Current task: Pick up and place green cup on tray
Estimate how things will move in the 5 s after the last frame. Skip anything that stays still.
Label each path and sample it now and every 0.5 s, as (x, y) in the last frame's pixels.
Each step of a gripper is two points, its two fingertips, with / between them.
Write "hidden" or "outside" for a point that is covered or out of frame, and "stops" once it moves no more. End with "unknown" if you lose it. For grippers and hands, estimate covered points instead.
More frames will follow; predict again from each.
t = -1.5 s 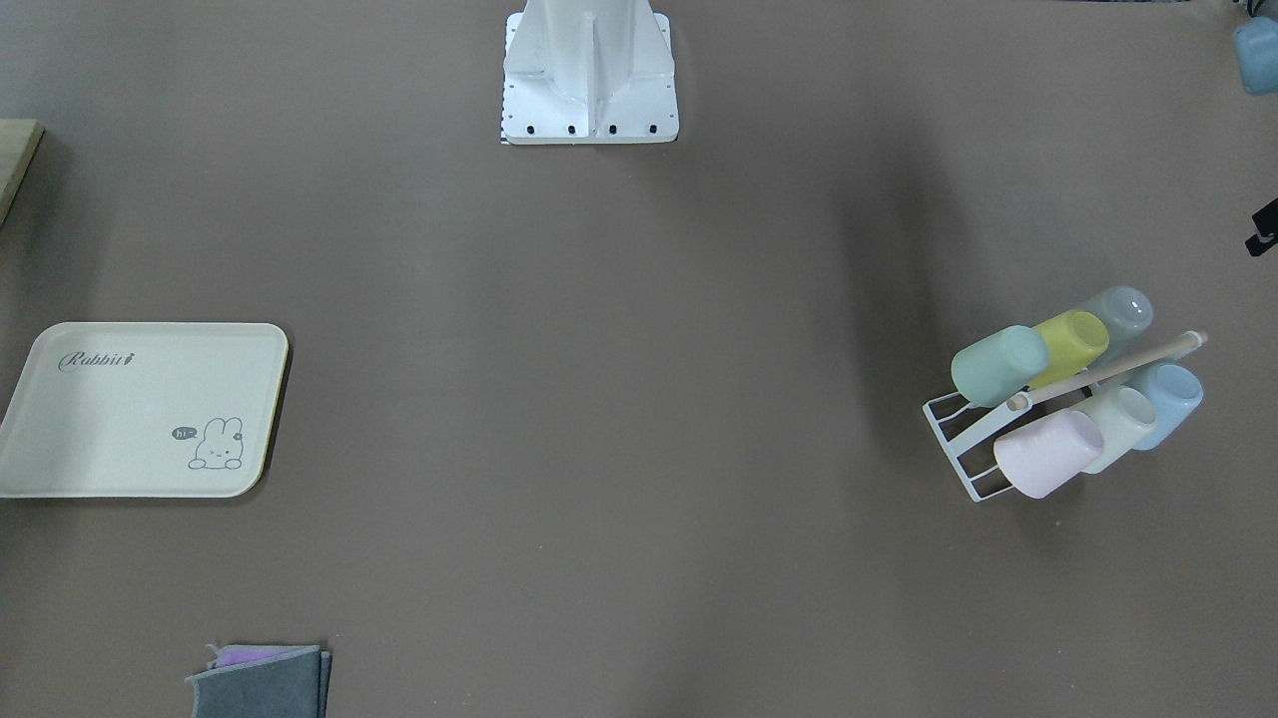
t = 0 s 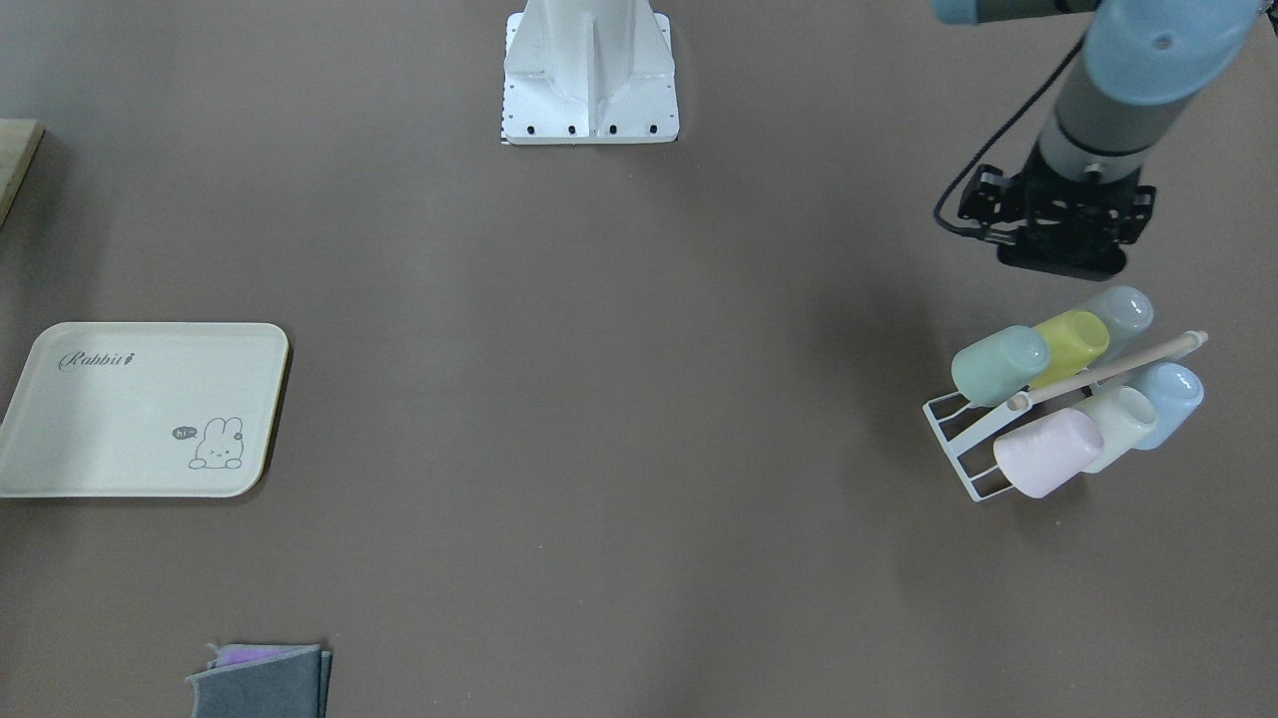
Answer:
robot's left gripper: (1079, 250)/(987, 234) (1043, 290)/(981, 243) (1041, 320)/(1009, 257) (1021, 334)/(1009, 267) (987, 345)/(992, 278) (988, 365)/(997, 297) (981, 380)/(994, 317) (992, 382)/(1001, 322) (1003, 386)/(1010, 328) (1008, 392)/(1015, 336) (1016, 396)/(1023, 342)
robot's right gripper: outside outside outside outside outside (7, 336)/outside (29, 355)/outside (44, 387)/outside (54, 395)/outside (50, 397)/(11, 404) (46, 397)/(16, 402)

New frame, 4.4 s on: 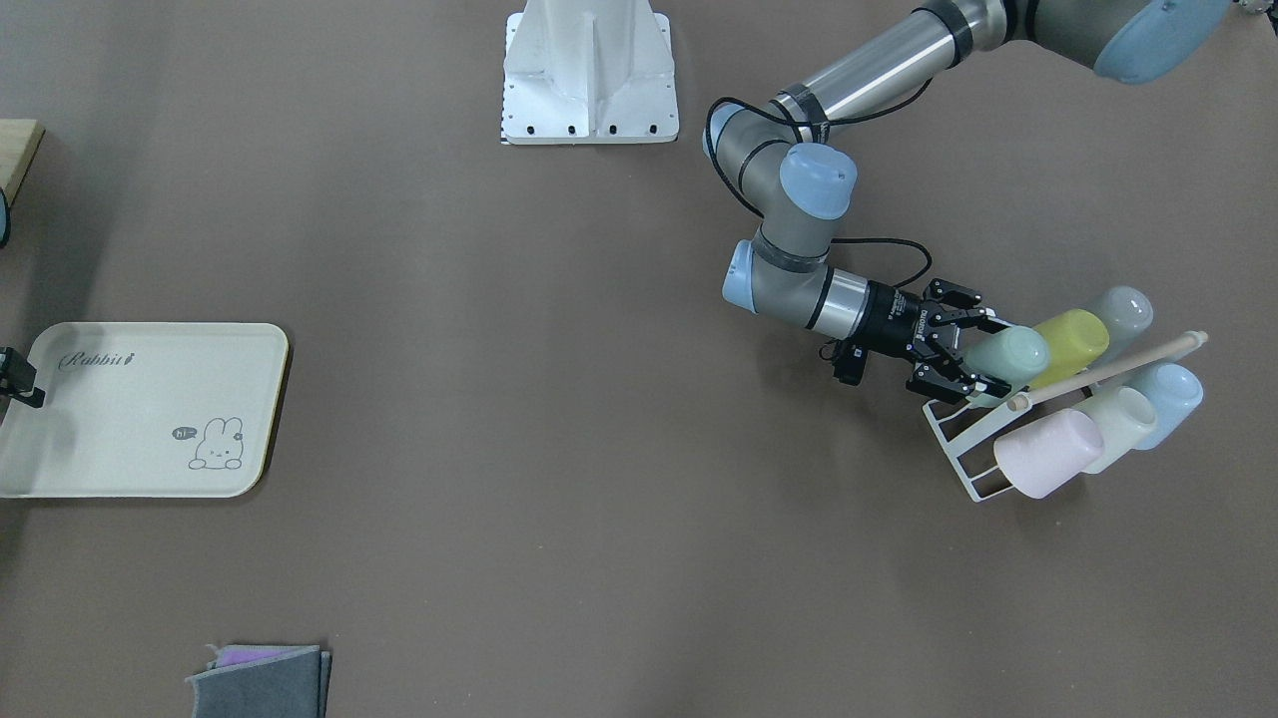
green cup: (1004, 361) (1006, 361) (1008, 361) (1005, 341) (999, 303) (993, 266) (938, 262) (846, 301) (771, 355) (696, 409) (656, 435)
white rabbit tray: (142, 409) (142, 403) (142, 398) (174, 403) (234, 419) (294, 435) (418, 428) (540, 412) (572, 415) (604, 418) (615, 419)
robot's left gripper: (1007, 390)/(1014, 335) (1015, 396)/(1022, 342) (1020, 396)/(1026, 346) (1024, 378)/(1031, 330) (1034, 337)/(1041, 287) (1025, 289)/(1026, 239) (984, 253)/(964, 224) (868, 298)/(819, 299) (772, 369)/(713, 373) (710, 427)/(650, 430) (689, 451)/(632, 455)
robot's right gripper: (50, 398)/(11, 404) (46, 397)/(15, 402) (42, 396)/(19, 399) (36, 395)/(32, 396) (49, 386)/(46, 387) (92, 422)/(89, 423) (297, 425)/(293, 426) (442, 400)/(438, 401) (485, 414)/(482, 415) (497, 418)/(494, 419) (505, 412)/(470, 420)

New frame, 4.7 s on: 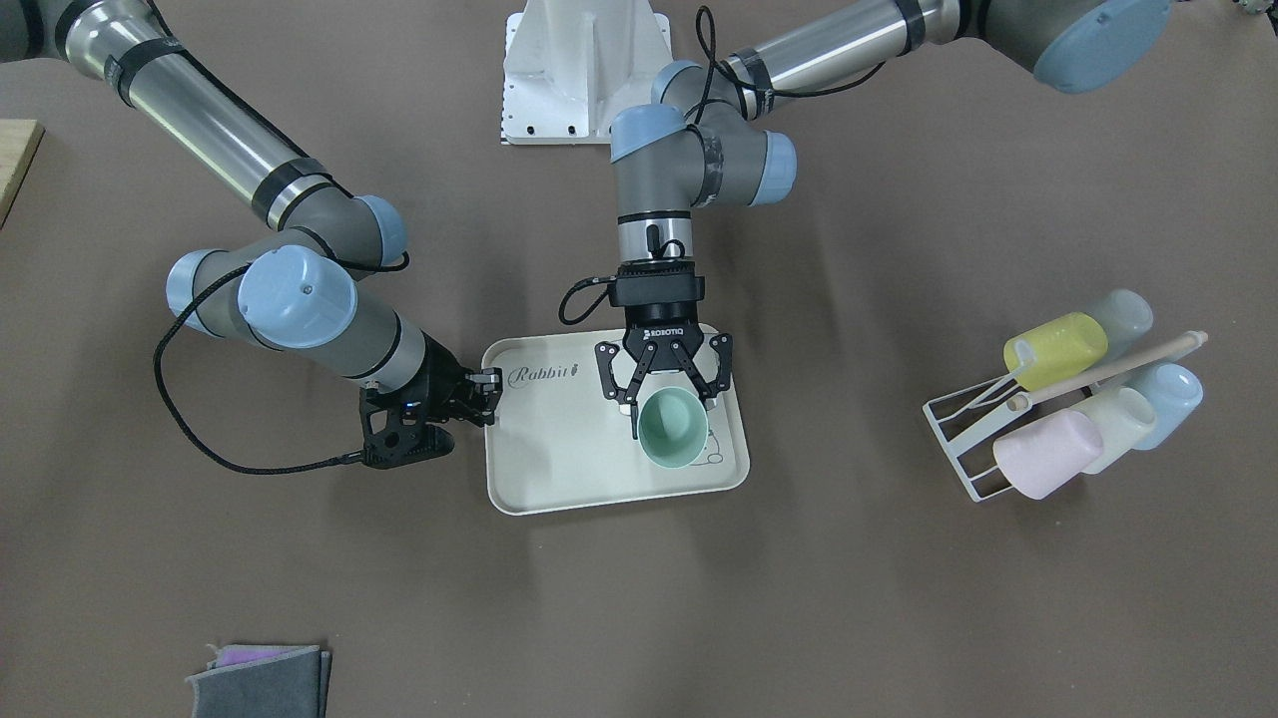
green cup: (671, 427) (649, 438) (639, 438) (636, 431) (630, 423) (624, 414) stops
robot's left gripper: (699, 434)/(640, 438) (678, 456)/(621, 459) (659, 451)/(604, 457) (664, 447)/(610, 458) (656, 437)/(602, 448) (651, 430)/(598, 440) (652, 415)/(580, 427) (662, 392)/(586, 403) (666, 392)/(582, 398) (774, 450)/(681, 433) (1075, 496)/(967, 483)
robot's right gripper: (496, 417)/(492, 418) (503, 409)/(451, 421) (412, 399)/(341, 410) (224, 386)/(134, 401) outside outside outside outside outside outside outside

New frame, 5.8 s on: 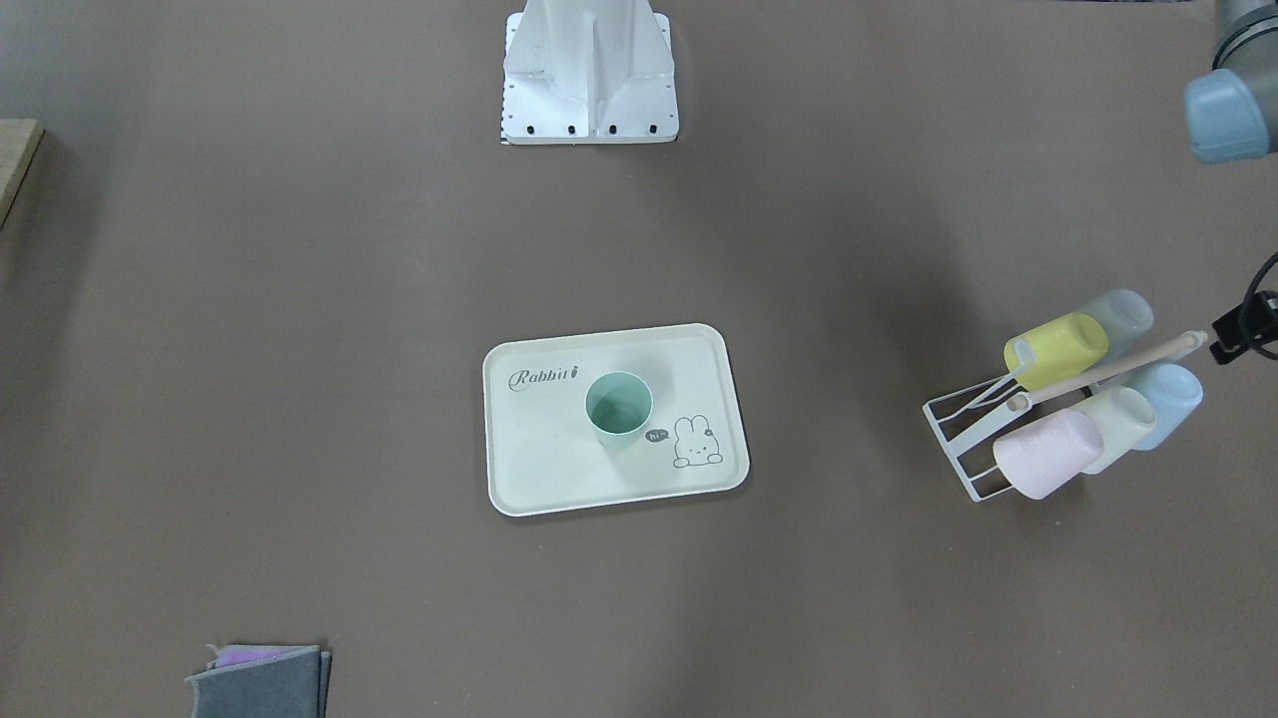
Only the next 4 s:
robot's left gripper: outside/(1217, 358) outside outside outside outside stops

